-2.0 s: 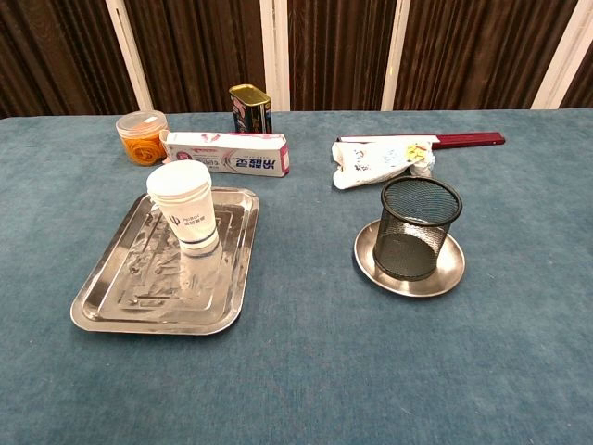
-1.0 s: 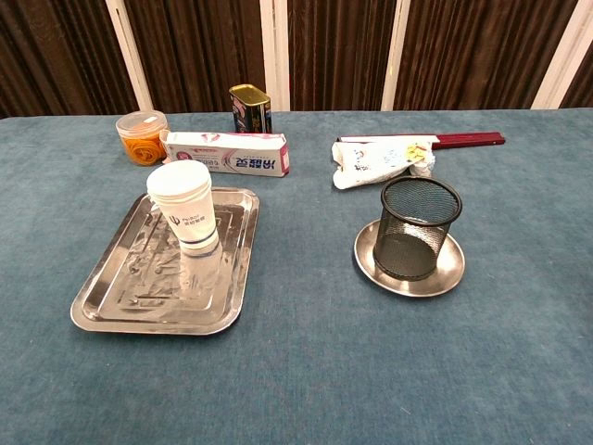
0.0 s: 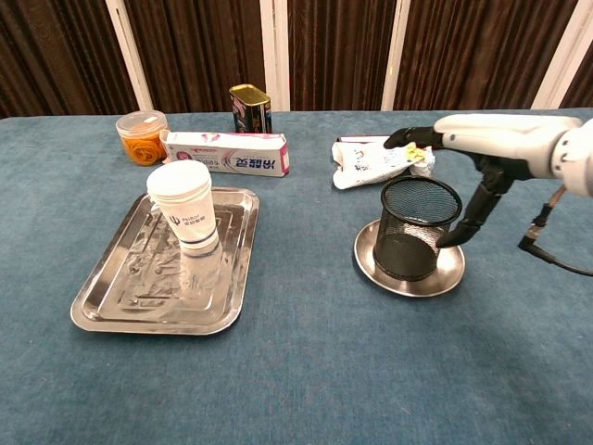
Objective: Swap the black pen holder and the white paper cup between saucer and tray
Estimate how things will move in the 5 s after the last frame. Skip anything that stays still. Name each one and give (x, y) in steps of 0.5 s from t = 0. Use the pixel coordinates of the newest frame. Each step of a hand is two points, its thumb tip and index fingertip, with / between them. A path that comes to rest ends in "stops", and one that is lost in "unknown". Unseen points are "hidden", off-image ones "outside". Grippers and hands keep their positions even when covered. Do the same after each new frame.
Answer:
black mesh pen holder: (414, 228) (414, 228) (413, 228) (380, 195) (304, 185) (294, 203) (305, 202) stops
left robot hand: outside outside outside outside outside outside outside outside outside (90, 227)/(144, 129) (148, 230)/(193, 143)
right robot hand: (436, 245)/(384, 146) (416, 245)/(371, 158) (420, 244)/(386, 180) (387, 211)/(357, 150) (309, 201)/(283, 141) (296, 219)/(273, 165) (311, 217)/(282, 165) (326, 215)/(281, 131) outside outside outside

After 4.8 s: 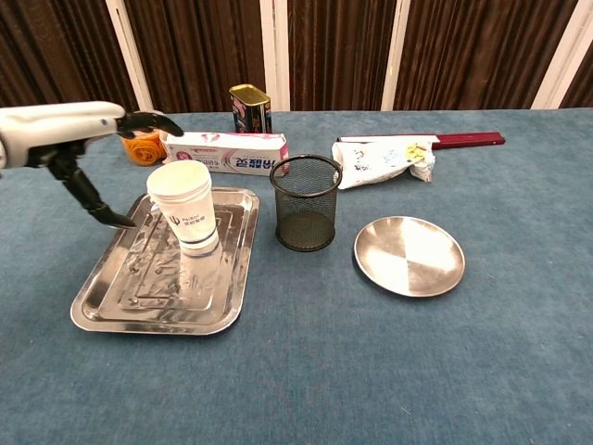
white paper cup: (186, 204) (186, 204) (184, 196) (180, 181) (238, 219) (277, 247) (306, 265) stops
left robot hand: (135, 225)/(183, 134) (167, 236)/(209, 157) (179, 218)/(210, 165) (188, 194)/(211, 160) (241, 239)/(279, 199) (274, 278)/(315, 230) (297, 304)/(346, 247) (310, 295)/(372, 220) (335, 230)/(386, 149) (328, 199)/(365, 126) (305, 213)/(341, 146)

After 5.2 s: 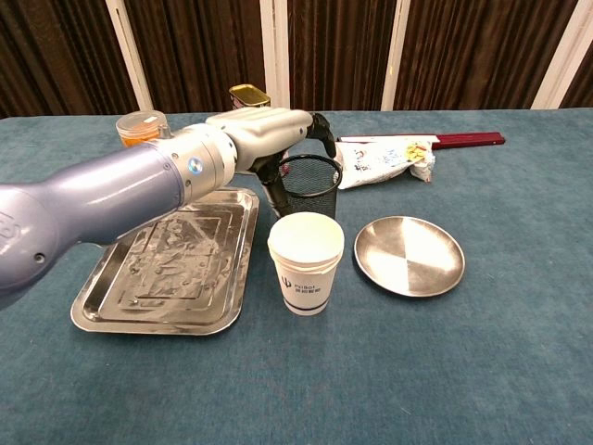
black mesh pen holder: (306, 202) (313, 199) (306, 200) (304, 200) (286, 190) (230, 156) (179, 167) (163, 208) (159, 213) stops
left robot hand: (296, 222)/(334, 157) (305, 220)/(348, 162) (313, 214)/(352, 155) (314, 219)/(354, 171) (297, 210)/(324, 173) (246, 171)/(269, 138) (198, 183)/(215, 151) (182, 223)/(201, 185) (157, 212)/(198, 142) (71, 135)/(107, 23) outside

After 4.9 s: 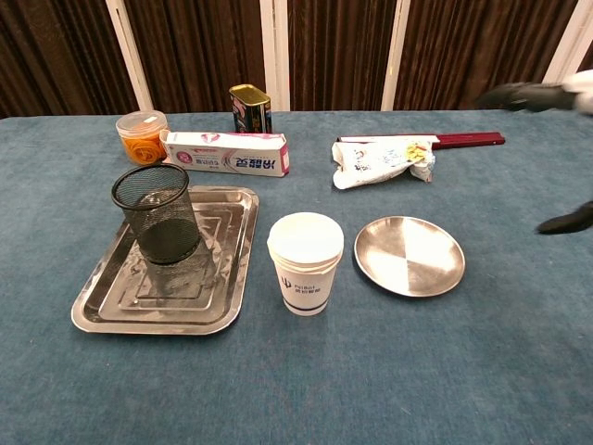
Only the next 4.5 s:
white paper cup: (306, 262) (306, 262) (306, 262) (306, 262) (324, 250) (398, 205) (415, 211) (404, 219) stops
right robot hand: (536, 230)/(475, 103) (370, 284)/(302, 172) (329, 284)/(272, 182) (324, 283)/(283, 215) (337, 269)/(305, 208) (410, 219)/(381, 162) (427, 224)/(401, 171) (448, 231)/(400, 143) outside outside

